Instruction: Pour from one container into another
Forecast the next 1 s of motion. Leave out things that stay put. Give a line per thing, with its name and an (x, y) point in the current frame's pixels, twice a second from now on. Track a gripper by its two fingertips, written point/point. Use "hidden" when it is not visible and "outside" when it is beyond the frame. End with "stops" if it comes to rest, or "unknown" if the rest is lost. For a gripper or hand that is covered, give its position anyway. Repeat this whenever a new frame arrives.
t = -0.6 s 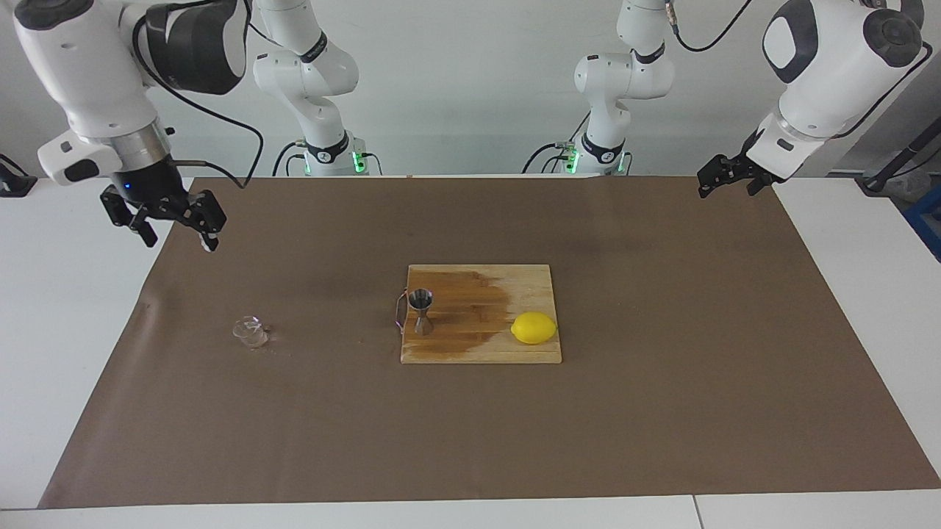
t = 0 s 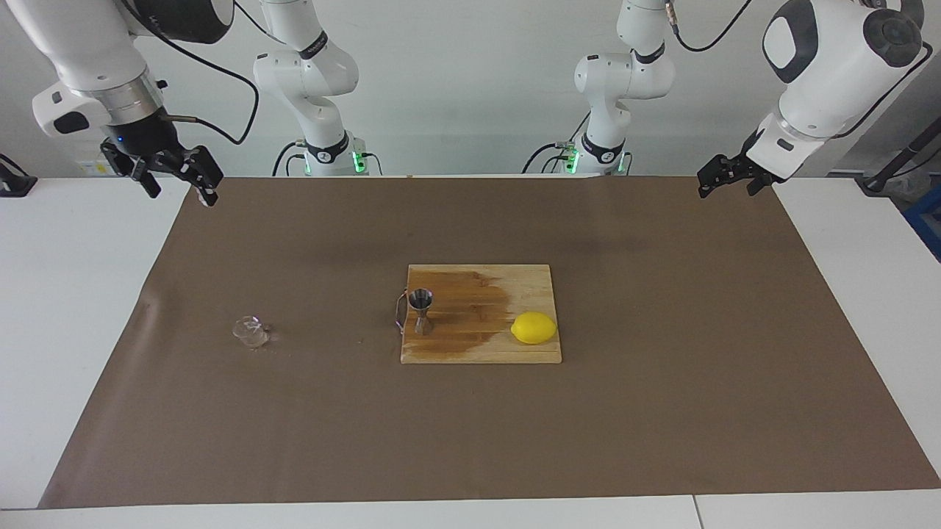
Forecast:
robot's right gripper: (157, 193)/(211, 201) (175, 181)/(229, 186) (189, 183)/(244, 187)

